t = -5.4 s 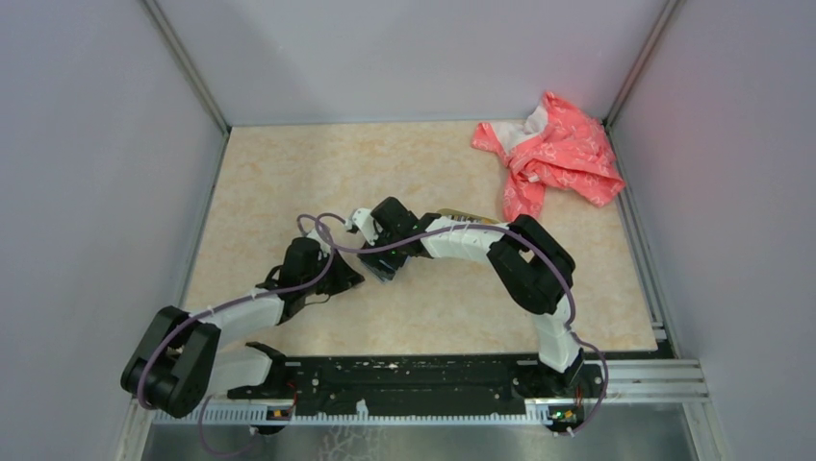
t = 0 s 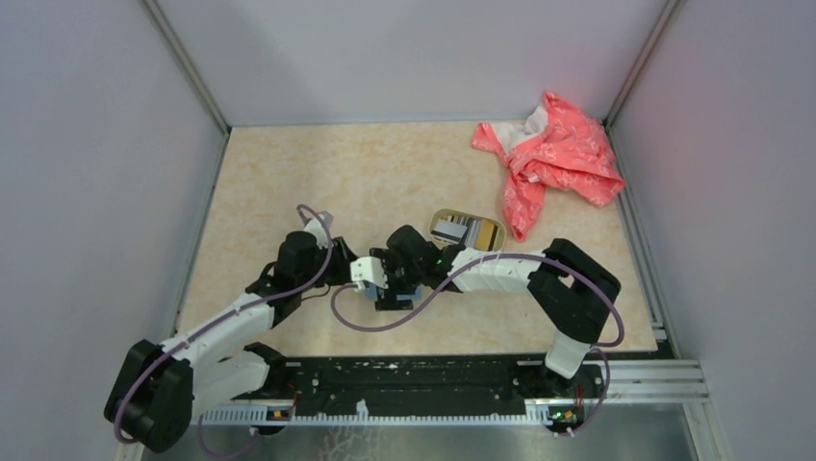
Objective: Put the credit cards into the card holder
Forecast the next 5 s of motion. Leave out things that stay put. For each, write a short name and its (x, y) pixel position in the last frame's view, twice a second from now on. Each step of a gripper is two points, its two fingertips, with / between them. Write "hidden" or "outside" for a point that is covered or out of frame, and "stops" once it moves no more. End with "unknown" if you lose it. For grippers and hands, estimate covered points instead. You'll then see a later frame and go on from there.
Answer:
blue card holder: (394, 288) (395, 286) (397, 284) (398, 283) (400, 281) (401, 279) (403, 278) (404, 276) (405, 275) stops
robot's left gripper: (361, 266)/(370, 265) (356, 280)/(361, 278) (360, 287)/(363, 286) (364, 285)/(366, 284) (365, 285)/(367, 285) (365, 278)/(367, 278) (364, 278)/(369, 277) (354, 259)/(370, 255) (348, 269)/(363, 266) (350, 264)/(363, 261) (371, 265)/(371, 265)
robot's right gripper: (386, 303)/(382, 269) (379, 301)/(380, 270) (381, 296)/(382, 268) (381, 294)/(383, 265) (381, 285)/(384, 265) (383, 279)/(385, 265) (386, 281)/(390, 259) (398, 259)/(406, 244) (399, 270)/(408, 259) stops

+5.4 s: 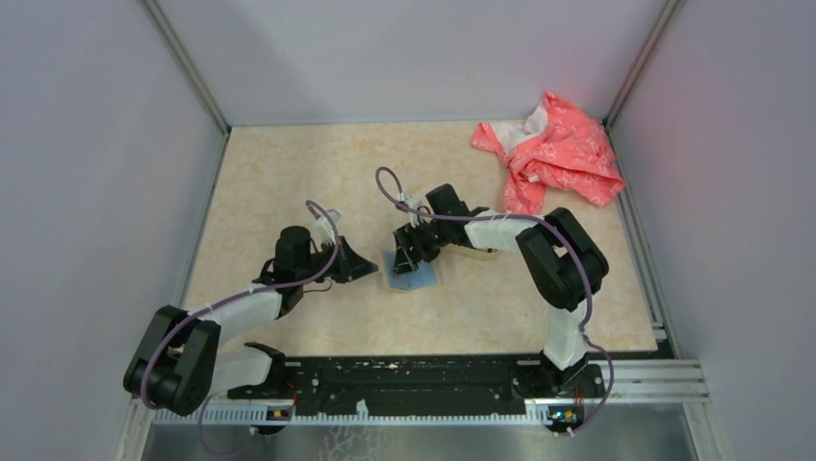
robot's left gripper: (376, 266)/(376, 266) (378, 268)/(378, 268) (378, 270)/(378, 270) (374, 276)/(374, 276) (360, 273)/(363, 272) (375, 284)/(379, 282) (381, 285)/(385, 281) (383, 281)/(387, 277) (383, 283)/(387, 280) (387, 282)/(391, 279) (389, 279)/(393, 275)
robot's right gripper: (392, 274)/(407, 263) (389, 276)/(403, 267) (393, 274)/(402, 268) (400, 271)/(402, 270) (398, 272)/(399, 272) (398, 273)/(399, 272) (398, 273)/(399, 272) (398, 273)/(399, 272) (398, 273)/(399, 272) (394, 275)/(401, 269) (400, 279)/(399, 244)

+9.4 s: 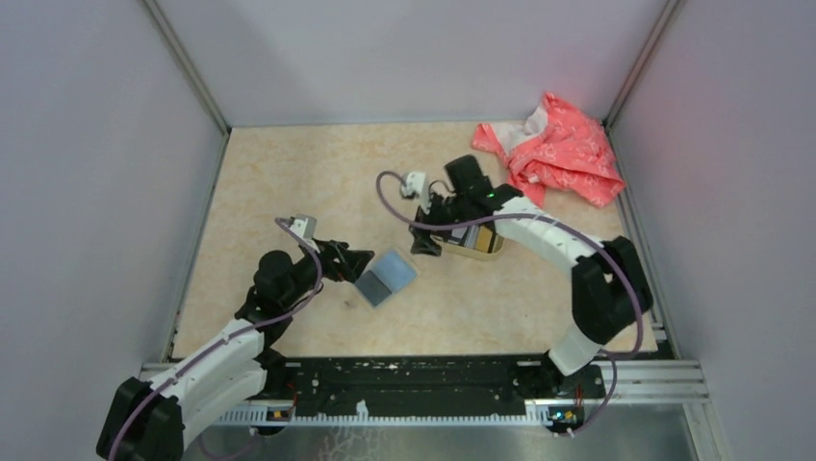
grey credit card with black stripe: (449, 230) (449, 230) (449, 230) (448, 229) (448, 225) (450, 212) (435, 214) (419, 229) (413, 238) (413, 241) (413, 245)
robot's left gripper: (350, 244)/(373, 251) (371, 267)/(385, 270) (366, 272)/(381, 274) (363, 268)/(378, 271) (365, 270)/(380, 274) (381, 263)/(391, 270) (395, 231)/(403, 242) (406, 235)/(411, 246) (408, 231)/(408, 231) (407, 225)/(407, 225) (415, 230)/(415, 230)
robot's right gripper: (413, 249)/(420, 222) (456, 220)/(464, 217) (464, 227)/(471, 226) (460, 231)/(462, 231) (463, 225)/(463, 225) (467, 209)/(467, 209) (447, 213)/(447, 212) (438, 224)/(438, 224) (426, 235)/(426, 233) (418, 266)/(418, 238) (414, 251)/(415, 240)

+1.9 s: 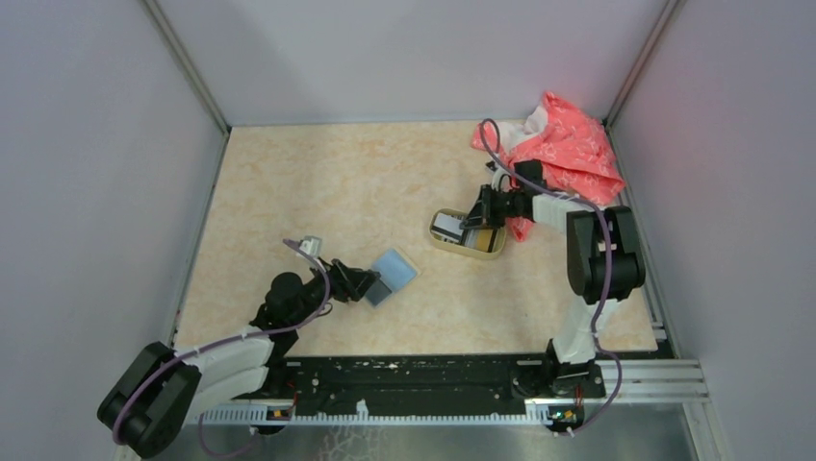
grey credit card with black stripe: (447, 227) (452, 213) (437, 212) (420, 228) (413, 238) (413, 241) (413, 244) (413, 249) (412, 254) (408, 247) (412, 246)
robot's left gripper: (364, 270)/(379, 273) (379, 266)/(390, 272) (393, 234)/(401, 245) (405, 234)/(410, 245) (408, 231)/(408, 231) (407, 224)/(407, 224) (415, 230)/(415, 230) (415, 235)/(418, 240) (402, 240)/(408, 250) (401, 245)/(403, 250) (405, 246)/(405, 246)
robot's right gripper: (462, 226)/(462, 226) (468, 211)/(468, 211) (450, 211)/(450, 211) (439, 223)/(439, 223) (426, 235)/(426, 234) (420, 263)/(420, 236) (414, 255)/(416, 237) (412, 255)/(412, 255) (414, 257)/(414, 257) (413, 253)/(413, 252) (418, 261)/(416, 237)

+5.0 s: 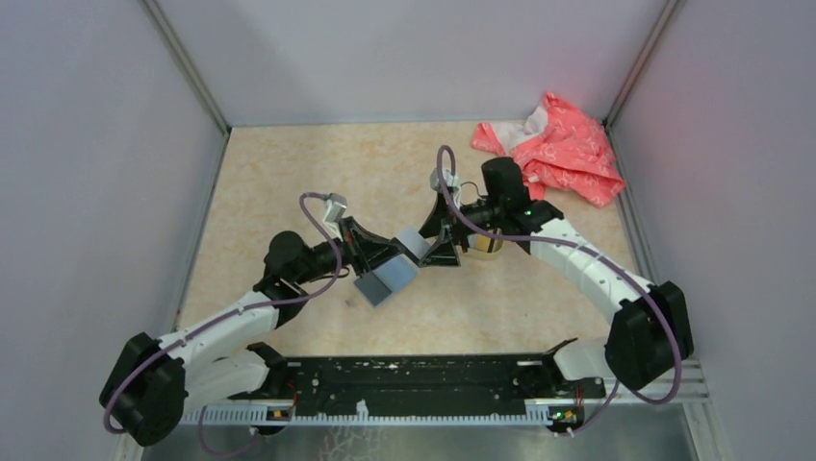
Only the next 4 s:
grey credit card with black stripe: (412, 246) (411, 251) (410, 257) (405, 263) (398, 264) (390, 265) (394, 270) stops
robot's left gripper: (405, 246)/(405, 246) (411, 250)/(411, 250) (406, 249)/(411, 257) (358, 287)/(370, 286) (348, 303)/(360, 296) (352, 298)/(360, 294) (355, 291)/(363, 287) stops
robot's right gripper: (417, 261)/(416, 237) (421, 255)/(421, 241) (416, 254)/(416, 254) (407, 257)/(407, 257) (389, 257)/(389, 257) (390, 259)/(390, 259) (395, 263)/(395, 263) stops

